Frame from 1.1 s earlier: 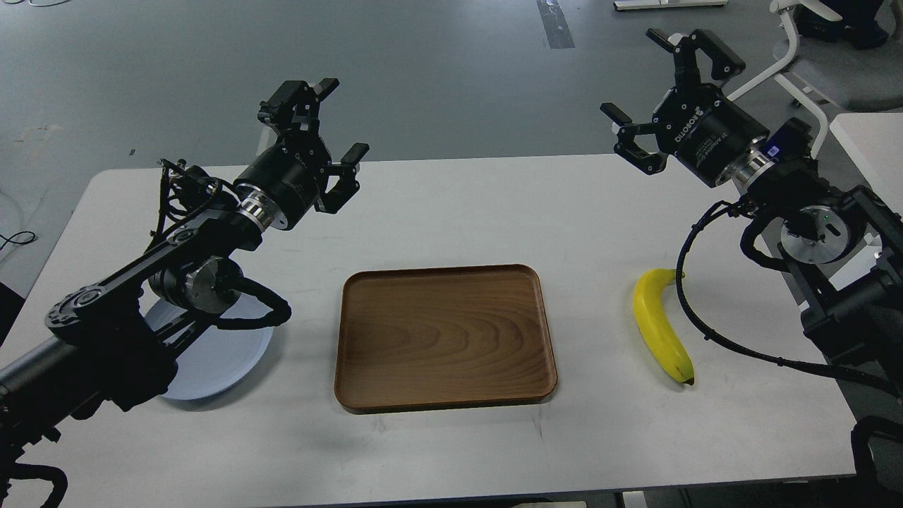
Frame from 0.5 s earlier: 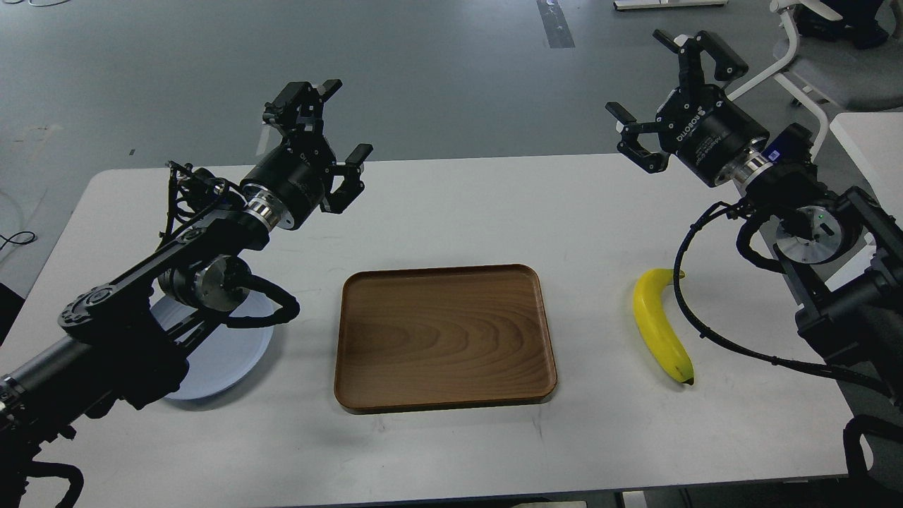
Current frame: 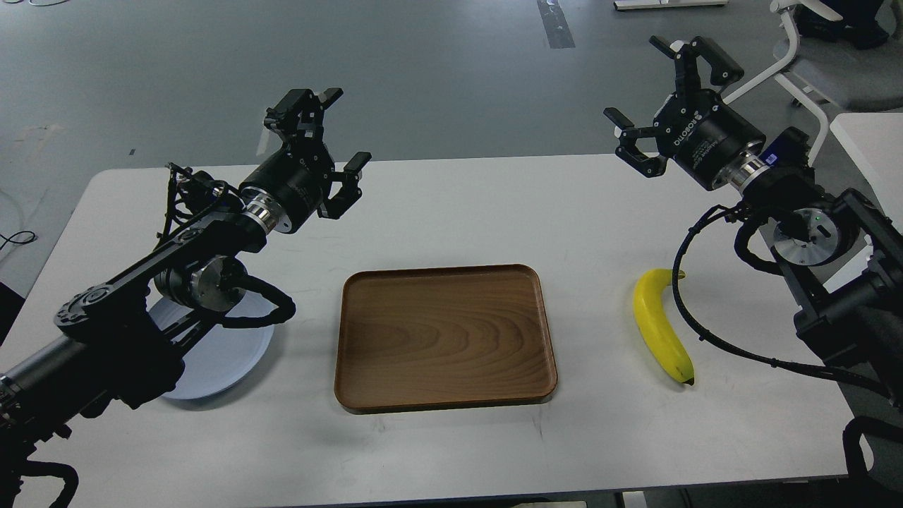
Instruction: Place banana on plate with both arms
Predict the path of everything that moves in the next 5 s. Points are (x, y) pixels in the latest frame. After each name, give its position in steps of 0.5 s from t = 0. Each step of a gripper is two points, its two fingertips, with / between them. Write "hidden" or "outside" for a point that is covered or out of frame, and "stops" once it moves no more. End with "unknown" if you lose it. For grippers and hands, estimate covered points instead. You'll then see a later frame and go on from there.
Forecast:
light blue plate: (205, 337) (205, 337) (205, 337) (205, 337) (205, 337) (205, 337) (205, 337) (205, 337) (213, 328) (275, 272) (397, 291)
robot's left gripper: (333, 91)/(362, 149) (330, 80)/(358, 139) (319, 87)/(349, 147) (272, 50)/(285, 104) (153, 203)/(106, 206) (147, 312)/(98, 311) (169, 327)/(121, 327) (152, 325)/(140, 325) (148, 328)/(148, 328) (209, 250)/(209, 250) (410, 256)/(410, 256)
robot's right gripper: (656, 42)/(611, 107) (645, 51)/(606, 116) (626, 49)/(592, 116) (620, 46)/(588, 113) (617, 53)/(587, 120) (603, 58)/(574, 124) (610, 61)/(580, 127) (610, 62)/(580, 127) (615, 60)/(585, 125) (621, 56)/(589, 121) (638, 44)/(602, 109)

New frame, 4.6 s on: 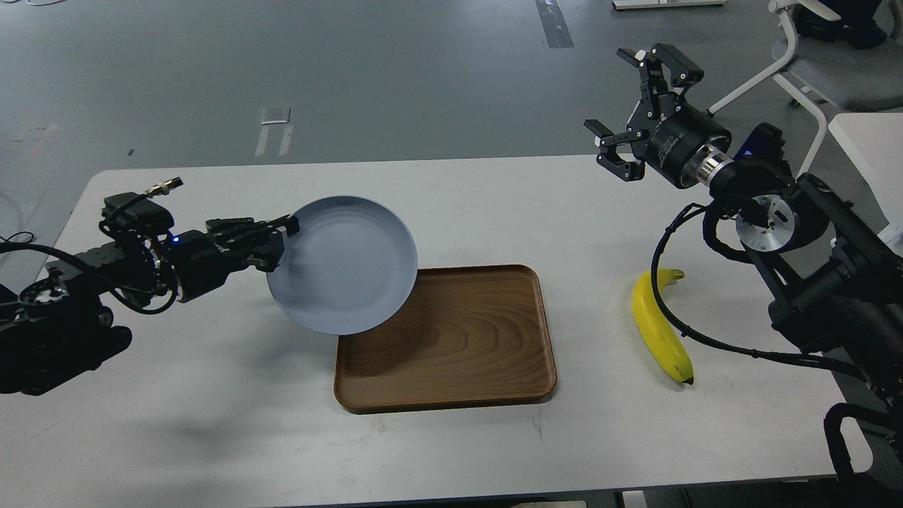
light blue plate: (343, 265) (420, 301) (457, 327) (453, 336) stops
yellow banana: (659, 326) (659, 326) (659, 326) (659, 326) (659, 326) (659, 326) (659, 326) (617, 313) (539, 311) (488, 317) (477, 322)
robot's left gripper: (284, 229)/(284, 229) (425, 269)/(425, 269) (426, 288)/(423, 286) (437, 276)/(400, 260) (390, 55)/(389, 111) (365, 85)/(377, 144) (348, 106)/(359, 163) (347, 116)/(358, 172) (348, 119)/(359, 175) (333, 117)/(344, 173) (324, 117)/(335, 173)
robot's right gripper: (623, 55)/(590, 120) (643, 42)/(606, 107) (644, 46)/(607, 111) (642, 49)/(606, 113) (629, 137)/(650, 167) (656, 276)/(695, 283) (641, 310)/(670, 313) (643, 297)/(643, 297) (507, 314)/(507, 314) (475, 319)/(475, 319) (450, 329)/(482, 310)

